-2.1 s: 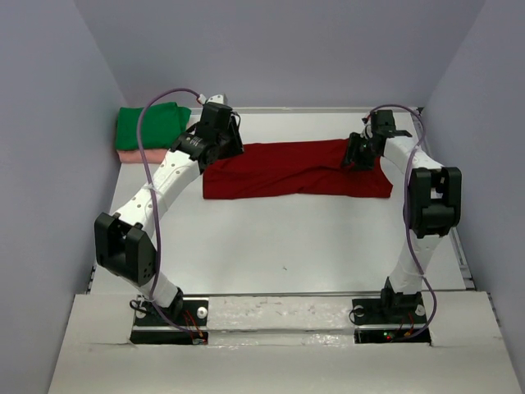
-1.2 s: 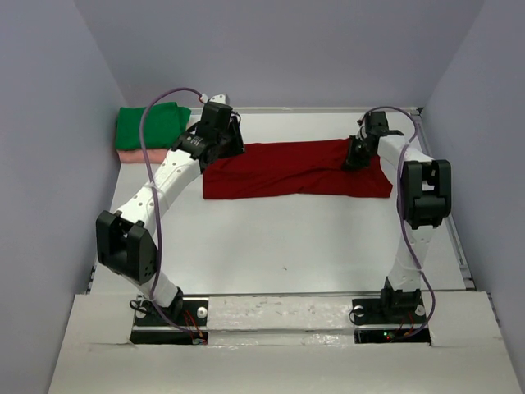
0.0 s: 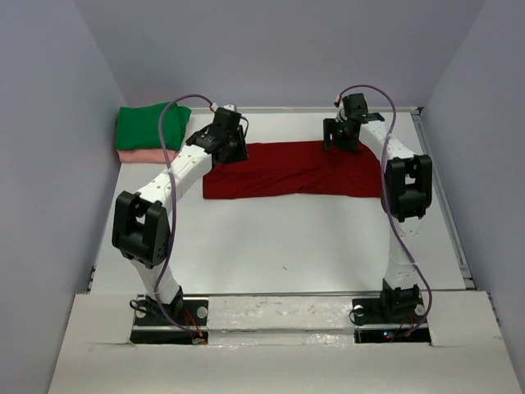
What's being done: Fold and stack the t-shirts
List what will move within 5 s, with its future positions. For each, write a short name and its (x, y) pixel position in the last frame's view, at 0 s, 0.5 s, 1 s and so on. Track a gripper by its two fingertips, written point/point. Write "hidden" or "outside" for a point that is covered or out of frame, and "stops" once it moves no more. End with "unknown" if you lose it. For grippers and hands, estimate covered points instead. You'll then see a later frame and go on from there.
red t-shirt: (296, 169) (296, 169) (296, 169) (296, 169) (296, 169) (295, 171) (295, 182) (310, 203) (312, 207) stops
robot's left gripper: (237, 159)/(246, 157) (244, 165)/(244, 165) (240, 164)/(240, 164) (237, 156)/(237, 156) (236, 160)/(236, 160) (236, 170)/(236, 170) (244, 198)/(244, 198) (285, 239)/(285, 239) (317, 246)/(317, 246) (319, 177)/(319, 177) (298, 159)/(298, 159)
robot's right gripper: (323, 150)/(338, 150) (347, 154)/(347, 154) (355, 165)/(355, 165) (360, 169)/(360, 169) (360, 174)/(360, 174) (357, 170)/(357, 170) (348, 158)/(348, 158) (341, 152)/(341, 152) (332, 148)/(332, 148) (336, 137)/(336, 137) (323, 139)/(323, 139)

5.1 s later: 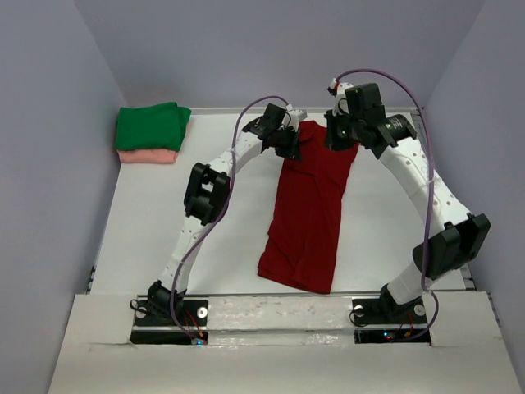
red t-shirt: (312, 207) (308, 204) (297, 196) (288, 190) (285, 188) stops
robot's left gripper: (302, 160)/(302, 160) (299, 161)/(299, 161) (285, 154)/(285, 154) (265, 149)/(265, 149) (258, 141)/(266, 139) (266, 204)/(266, 204) (256, 248)/(268, 246) (248, 268)/(261, 265) (253, 265)/(265, 262) stops
robot's right gripper: (325, 143)/(325, 143) (334, 150)/(334, 150) (335, 150)/(335, 150) (332, 174)/(332, 174) (321, 196)/(325, 195) (313, 209)/(313, 209) (302, 211)/(302, 211) (310, 221)/(315, 220) (315, 241)/(323, 241) (314, 241)/(321, 241) (311, 240)/(317, 240)

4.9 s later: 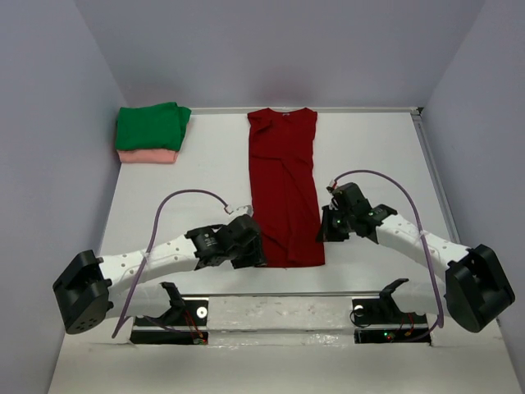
robot's left gripper: (254, 263)/(266, 261) (247, 268)/(261, 266) (247, 262)/(262, 260) (254, 263)/(269, 261) (247, 258)/(261, 255) (255, 258)/(259, 258) (257, 259)/(257, 259) stops
robot's right gripper: (315, 241)/(315, 241) (311, 238)/(320, 239) (313, 242)/(322, 243) (314, 242)/(323, 243) (316, 242)/(326, 243) (319, 242)/(328, 244) (322, 249)/(330, 252) (323, 262)/(331, 265) (316, 255)/(325, 258) (315, 259)/(318, 260) (320, 260)/(320, 260)

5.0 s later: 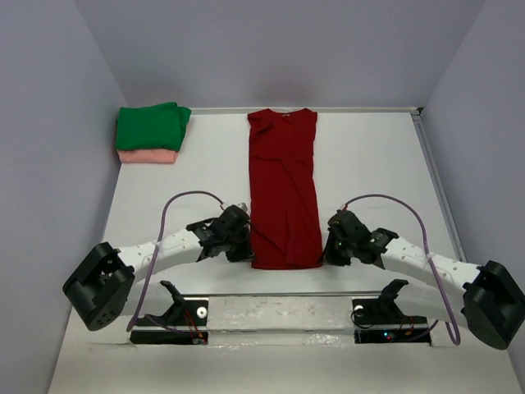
red t-shirt: (284, 190) (283, 192) (283, 193) (282, 188) (282, 169) (281, 162) stops
robot's left gripper: (255, 258)/(255, 258) (250, 259)/(250, 259) (250, 262)/(250, 262) (258, 246)/(258, 246) (253, 188)/(253, 188) (255, 165)/(255, 165) (253, 155)/(253, 155) (254, 159)/(254, 159) (256, 154)/(256, 154) (241, 138)/(253, 136) (268, 169)/(268, 169)
robot's right gripper: (319, 261)/(319, 261) (326, 255)/(326, 255) (325, 257)/(325, 257) (323, 240)/(323, 240) (309, 180)/(309, 180) (309, 161)/(309, 161) (313, 152)/(313, 152) (310, 159)/(312, 159) (313, 146)/(317, 145) (313, 146)/(317, 145) (293, 163)/(293, 163)

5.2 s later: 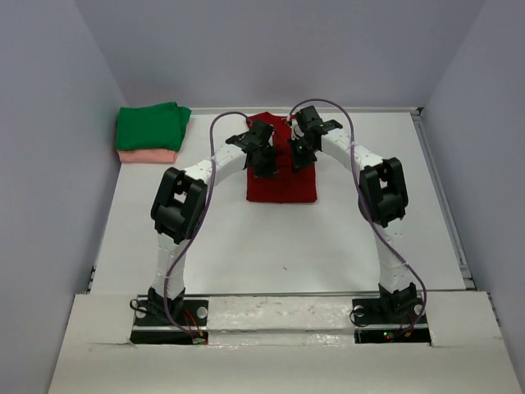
red t-shirt: (281, 158) (279, 156) (280, 155) (282, 159) (283, 166) (285, 172) stops
robot's left gripper: (275, 177)/(275, 177) (274, 182)/(274, 182) (276, 190)/(276, 190) (289, 196)/(289, 196) (301, 207)/(301, 207) (281, 199)/(281, 199) (256, 209)/(274, 207) (262, 229)/(278, 226) (268, 227)/(283, 224) (264, 221)/(278, 217) (263, 220)/(274, 217)
robot's right gripper: (292, 171)/(292, 171) (290, 171)/(290, 171) (289, 161)/(289, 161) (290, 153)/(290, 153) (290, 142)/(290, 142) (320, 152)/(323, 152) (323, 192)/(337, 192) (324, 199)/(337, 201) (326, 197)/(339, 199) stops

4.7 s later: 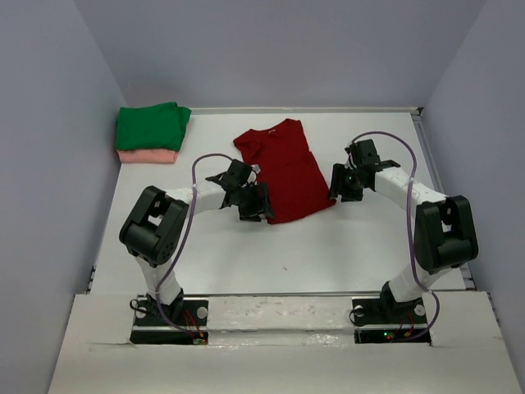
red t-shirt: (285, 172) (285, 172) (285, 172) (285, 172) (285, 172) (285, 172) (285, 172) (283, 179) (281, 193) (281, 211) (280, 212)
robot's left gripper: (261, 220)/(275, 216) (264, 220)/(273, 218) (266, 220)/(276, 217) (269, 221)/(279, 218) (274, 220)/(274, 220) (274, 221)/(274, 221) (274, 221)/(274, 221) (271, 223)/(271, 223) (257, 234)/(257, 234) (251, 255)/(251, 255) (246, 252)/(246, 252)
robot's right gripper: (327, 198)/(340, 200) (328, 198)/(340, 200) (328, 198)/(340, 201) (328, 198)/(340, 201) (328, 201)/(341, 203) (327, 203)/(339, 205) (328, 200)/(332, 201) (330, 201)/(330, 201) (325, 225)/(325, 225) (325, 248)/(325, 248) (324, 244)/(324, 244)

